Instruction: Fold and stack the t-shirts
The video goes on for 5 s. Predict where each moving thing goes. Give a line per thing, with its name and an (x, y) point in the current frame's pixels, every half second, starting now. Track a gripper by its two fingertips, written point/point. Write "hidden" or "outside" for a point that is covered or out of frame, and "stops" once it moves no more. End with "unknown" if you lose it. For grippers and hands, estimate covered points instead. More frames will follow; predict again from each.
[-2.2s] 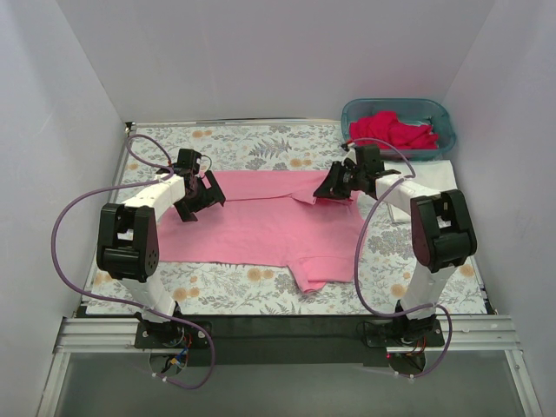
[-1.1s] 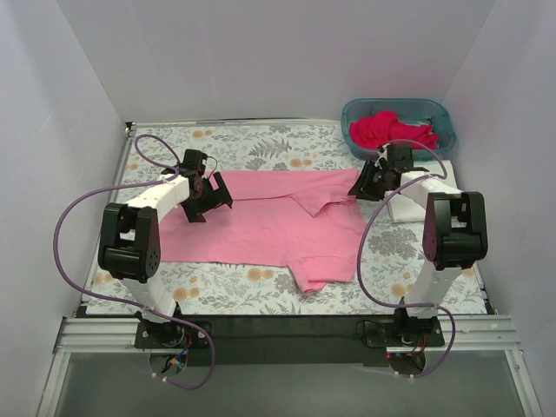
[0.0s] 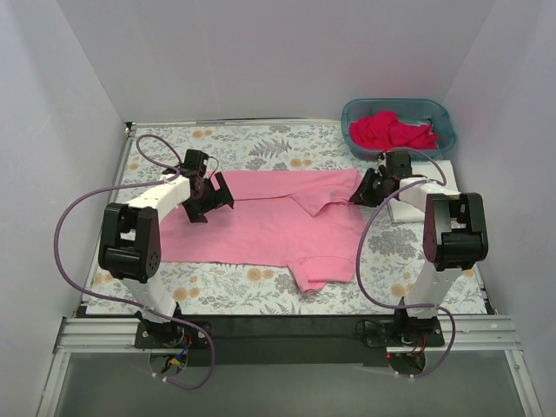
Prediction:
robot's left gripper: (218, 224)/(231, 202) (218, 224)/(231, 202) (218, 224)/(231, 202) (218, 224)/(231, 202) (219, 226)/(232, 204) (219, 226)/(232, 204) (220, 227)/(233, 205) (220, 231)/(234, 209) (221, 232)/(235, 210) stops
robot's right gripper: (352, 199)/(355, 201) (351, 199)/(354, 201) (352, 201)/(352, 201) (344, 215)/(344, 215) (340, 223)/(341, 223) (329, 219)/(336, 220) (301, 216)/(309, 212) (302, 219)/(310, 216) (305, 216)/(308, 215) (299, 213)/(299, 213) (283, 229)/(289, 226)

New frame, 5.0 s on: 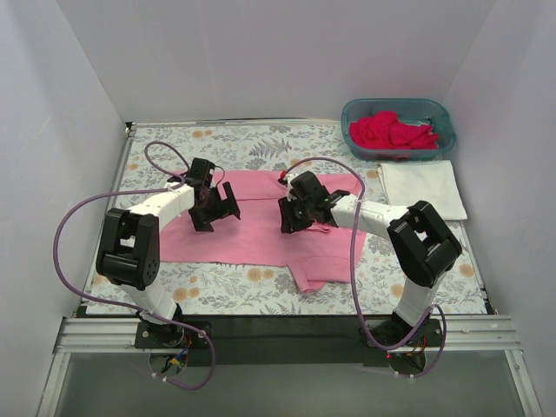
robot's left gripper: (224, 234)/(238, 212) (225, 209)/(237, 186) (195, 187)/(202, 166) (192, 187)/(199, 167) (191, 187)/(198, 167) (191, 190)/(200, 169) (198, 203)/(209, 180) (204, 215)/(217, 193) (204, 217)/(217, 195) stops
robot's right gripper: (283, 229)/(289, 226) (344, 182)/(352, 183) (357, 183)/(363, 185) (355, 180)/(356, 180) (364, 166)/(364, 166) (363, 169)/(369, 170) (325, 209)/(331, 205) (321, 226)/(326, 222) (330, 223)/(333, 220) (337, 222)/(337, 222) (350, 224)/(350, 224)

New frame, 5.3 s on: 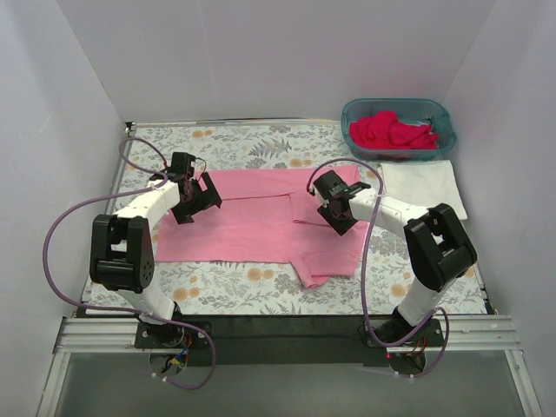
pink t-shirt: (266, 220) (266, 220) (266, 220) (266, 221) (265, 223) (265, 223) (265, 223) (265, 220) (268, 212) (268, 205) (268, 203)
robot's left gripper: (204, 224)/(216, 201) (175, 238)/(180, 213) (164, 261)/(162, 238) (167, 261)/(166, 248) (167, 254)/(167, 254) (169, 251)/(169, 251) (170, 251)/(170, 251) (168, 251)/(168, 251) (163, 232)/(163, 232) (165, 219)/(165, 219) (168, 218)/(168, 218)
robot's right gripper: (345, 228)/(354, 221) (349, 222)/(361, 220) (350, 221)/(361, 221) (350, 217)/(361, 216) (359, 239)/(368, 240) (353, 253)/(362, 255) (351, 257)/(357, 259) (359, 249)/(359, 249) (359, 223)/(359, 223) (358, 209)/(358, 209) (355, 207)/(355, 207)

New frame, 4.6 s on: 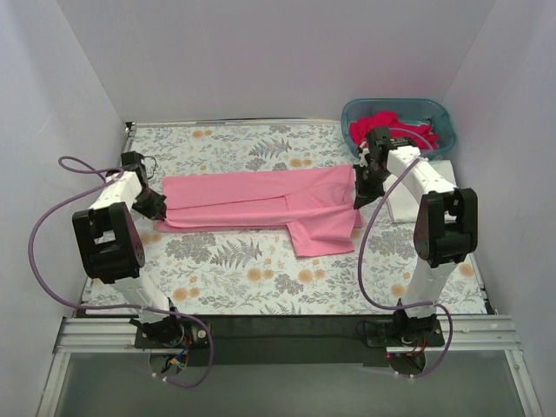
robot's left gripper: (165, 216)/(165, 216) (167, 214)/(167, 214) (165, 212)/(165, 212) (163, 207)/(163, 207) (165, 206)/(165, 205) (161, 209)/(160, 190) (169, 214)/(171, 192) (178, 220)/(182, 198) (179, 222)/(183, 200) stops
robot's right gripper: (357, 207)/(357, 207) (355, 205)/(355, 205) (357, 205)/(357, 205) (358, 206)/(358, 206) (356, 207)/(357, 207) (355, 203)/(366, 203) (335, 242)/(346, 239) (335, 252)/(341, 250) (333, 207)/(333, 207) (318, 164)/(318, 164) (321, 160)/(321, 160)

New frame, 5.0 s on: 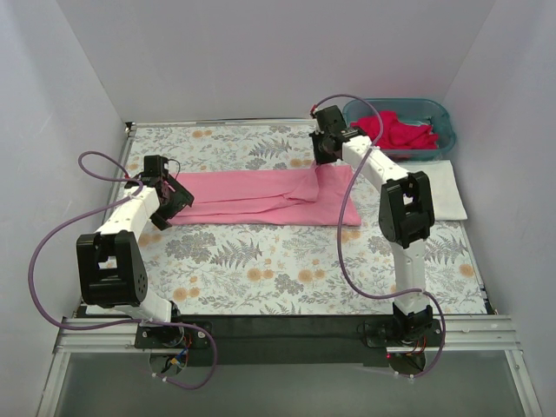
robot's left gripper: (181, 223)/(185, 202) (183, 227)/(186, 207) (183, 226)/(187, 208) (183, 216)/(185, 198) (185, 216)/(186, 198) (186, 207)/(187, 190) (186, 184)/(186, 167) (179, 200)/(179, 181) (185, 210)/(185, 191) (187, 183)/(185, 167) (184, 185)/(183, 168)
robot's right gripper: (321, 160)/(321, 160) (330, 165)/(330, 165) (328, 169)/(339, 170) (334, 180)/(350, 179) (337, 189)/(353, 188) (337, 190)/(354, 189) (338, 191)/(355, 188) (335, 191)/(351, 189) stops

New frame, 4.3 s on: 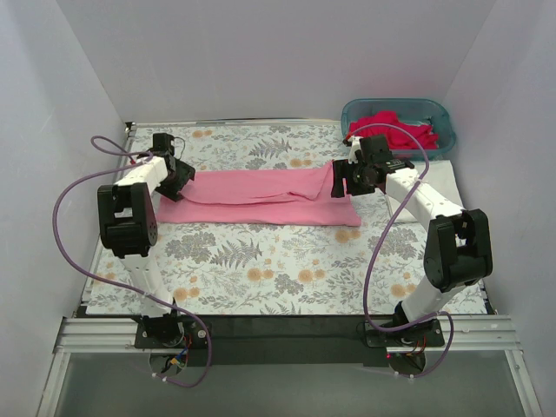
robot's left gripper: (188, 194)/(187, 178) (186, 179)/(184, 162) (183, 201)/(185, 183) (189, 207)/(193, 189) (193, 212)/(199, 193) (193, 215)/(199, 197) (193, 217)/(198, 198) (193, 217)/(198, 198) (195, 217)/(200, 198) (195, 217)/(201, 198) (189, 196)/(191, 181)
robot's right gripper: (334, 193)/(350, 191) (334, 193)/(350, 191) (325, 173)/(338, 173) (328, 158)/(336, 161) (323, 177)/(331, 182) (317, 182)/(324, 186) (316, 181)/(321, 184) (318, 184)/(318, 184) (320, 193)/(320, 193) (317, 200)/(324, 201) (330, 178)/(338, 180)

